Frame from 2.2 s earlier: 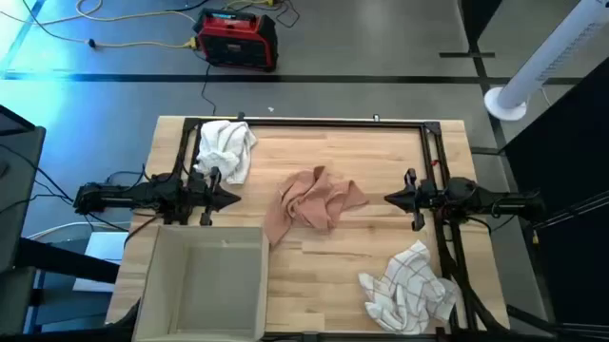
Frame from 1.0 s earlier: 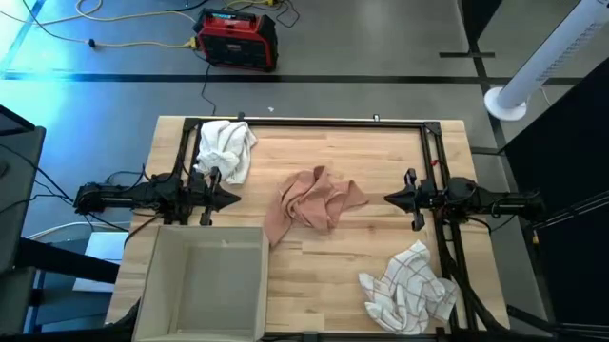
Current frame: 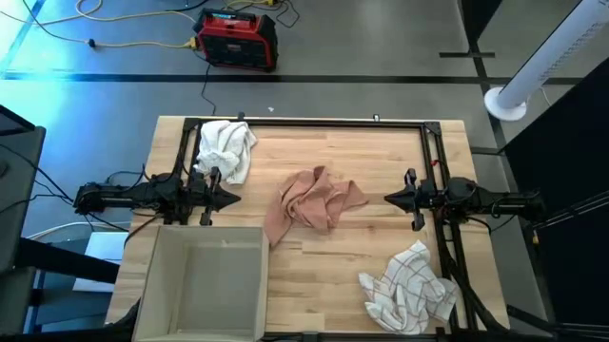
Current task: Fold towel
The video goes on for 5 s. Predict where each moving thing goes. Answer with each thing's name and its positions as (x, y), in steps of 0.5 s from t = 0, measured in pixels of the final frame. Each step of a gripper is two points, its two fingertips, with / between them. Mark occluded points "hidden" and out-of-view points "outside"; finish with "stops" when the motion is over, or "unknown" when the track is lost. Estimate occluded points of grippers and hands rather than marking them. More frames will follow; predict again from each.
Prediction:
beige fabric bin: (204, 284) (204, 284) (204, 284) (204, 284) (204, 284) (204, 284) (204, 284) (204, 284) (204, 284) (209, 283) (250, 239)
robot's left gripper: (241, 200)/(241, 200) (240, 194)/(240, 194) (217, 162)/(217, 162) (241, 156)/(241, 156) (241, 148)/(241, 148) (234, 164)/(234, 164) (212, 211)/(208, 221) (204, 221)/(201, 233) (206, 225)/(204, 236) (210, 230)/(210, 230) (227, 195)/(227, 196)
robot's right gripper: (384, 199)/(384, 199) (385, 192)/(385, 192) (407, 160)/(407, 160) (372, 150)/(372, 150) (358, 154)/(358, 154) (358, 151)/(358, 151) (361, 162)/(361, 162) (367, 168)/(367, 168) (367, 168)/(367, 168) (368, 164)/(368, 164) (375, 176)/(375, 176)

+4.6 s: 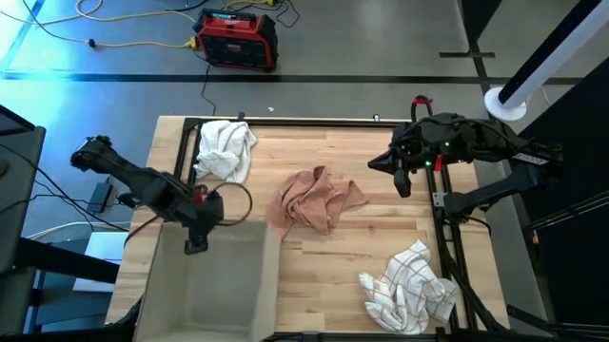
beige fabric bin: (210, 283) (260, 228) (313, 135) (320, 113) (319, 126) (319, 127) (319, 127) (319, 127) (322, 140) (321, 137) (316, 120)
pink towel: (312, 202) (312, 202) (312, 202) (312, 203) (308, 214) (308, 215) (308, 215) (308, 215) (314, 230) (321, 248) (324, 257)
robot's left gripper: (212, 227)/(212, 227) (234, 185)/(234, 185) (277, 102)/(277, 102) (278, 97)/(278, 97) (272, 109)/(278, 112) (259, 107)/(267, 115) (226, 121)/(230, 132) (221, 141)/(223, 153) (227, 148)/(230, 158) (243, 142)/(249, 150) (242, 154)/(248, 162)
robot's right gripper: (368, 166)/(368, 166) (382, 173)/(382, 173) (415, 152)/(415, 152) (411, 158)/(411, 158) (410, 158)/(410, 158) (400, 149)/(400, 149) (374, 131)/(379, 131) (356, 132)/(368, 133) (361, 124)/(362, 124) (361, 106)/(361, 106) (357, 98)/(357, 98)

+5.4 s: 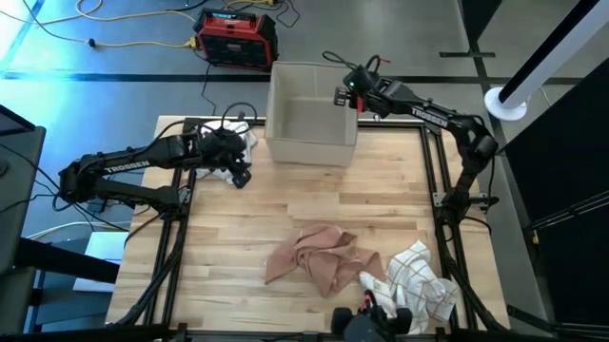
pink towel: (324, 257) (324, 257) (324, 257) (324, 257) (324, 257) (324, 257) (324, 257) (325, 257) (321, 258) (314, 258) (308, 258)
robot's left gripper: (245, 156)/(250, 164) (244, 156)/(250, 165) (244, 158)/(249, 166) (252, 188)/(252, 199) (262, 240)/(261, 252) (276, 271)/(277, 284) (270, 272)/(270, 283) (273, 265)/(273, 266) (273, 202)/(273, 202) (272, 208)/(272, 208) (285, 204)/(285, 204)
robot's right gripper: (355, 100)/(355, 100) (355, 105)/(355, 105) (355, 97)/(363, 97) (380, 122)/(387, 118) (381, 167)/(387, 159) (392, 190)/(397, 180) (397, 194)/(402, 184) (398, 198)/(402, 188) (396, 211)/(399, 201) (375, 228)/(378, 216) (375, 224)/(378, 215)

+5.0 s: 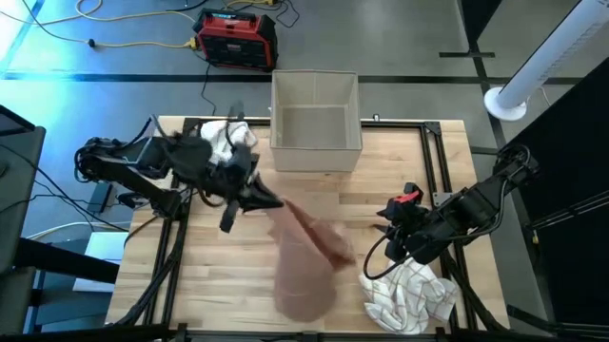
pink towel: (308, 258) (306, 256) (304, 254) (303, 252) (303, 251) (303, 251) (302, 252) (298, 257) (293, 261) stops
robot's left gripper: (285, 204)/(285, 204) (270, 190)/(271, 193) (264, 204)/(269, 220) (321, 264)/(321, 281) (330, 292)/(328, 306) (332, 289)/(329, 302) (322, 288)/(322, 289) (290, 281)/(290, 281) (228, 295)/(228, 295) (237, 296)/(237, 296) (229, 288)/(229, 288)
robot's right gripper: (375, 224)/(378, 215) (369, 227)/(372, 217) (368, 230)/(371, 221) (375, 236)/(376, 225) (378, 232)/(379, 221) (379, 233)/(380, 222) (379, 234)/(381, 224) (373, 238)/(374, 227) (328, 236)/(329, 226) (287, 236)/(288, 222) (282, 230)/(284, 222)

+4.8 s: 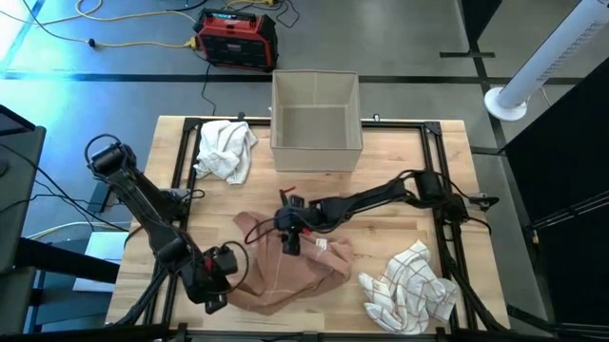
pink towel: (288, 265) (291, 256) (301, 254) (306, 268) (312, 271) (312, 272) (312, 270) (311, 268) stops
robot's left gripper: (230, 290)/(230, 290) (223, 275)/(223, 275) (222, 249)/(222, 249) (235, 255)/(235, 256) (241, 255)/(243, 261) (237, 259)/(241, 270) (236, 265)/(240, 275) (233, 265)/(237, 275) (232, 245)/(235, 257) (234, 235)/(237, 246) (233, 228)/(237, 238)
robot's right gripper: (278, 236)/(280, 223) (297, 217)/(297, 217) (346, 219)/(346, 219) (368, 270)/(368, 270) (382, 283)/(384, 274) (358, 238)/(359, 226) (351, 240)/(351, 229) (347, 236)/(348, 234) (350, 212)/(351, 212) (353, 216)/(353, 216) (353, 217)/(354, 217)

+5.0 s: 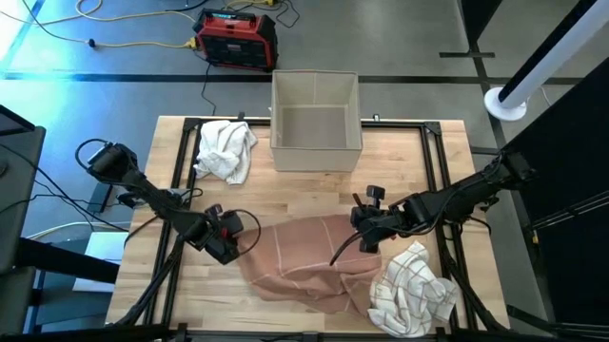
pink towel: (310, 264) (308, 232) (305, 200) (300, 164) (294, 168) (301, 222) (298, 241) (290, 226) (288, 215) (277, 214) (295, 210)
robot's left gripper: (233, 228)/(237, 238) (237, 240)/(238, 241) (229, 184)/(229, 185) (208, 130)/(209, 131) (189, 119)/(189, 120) (162, 175)/(161, 177) (151, 149)/(151, 150) (182, 146)/(182, 148) (193, 134)/(193, 135) (203, 161)/(203, 163) (162, 113)/(162, 115)
robot's right gripper: (353, 217)/(354, 217) (351, 215)/(351, 215) (348, 173)/(348, 172) (379, 123)/(379, 122) (375, 148)/(375, 147) (434, 240)/(433, 238) (425, 208)/(424, 207) (406, 157)/(407, 156) (384, 164)/(385, 163) (367, 170)/(368, 169) (397, 156)/(397, 155)

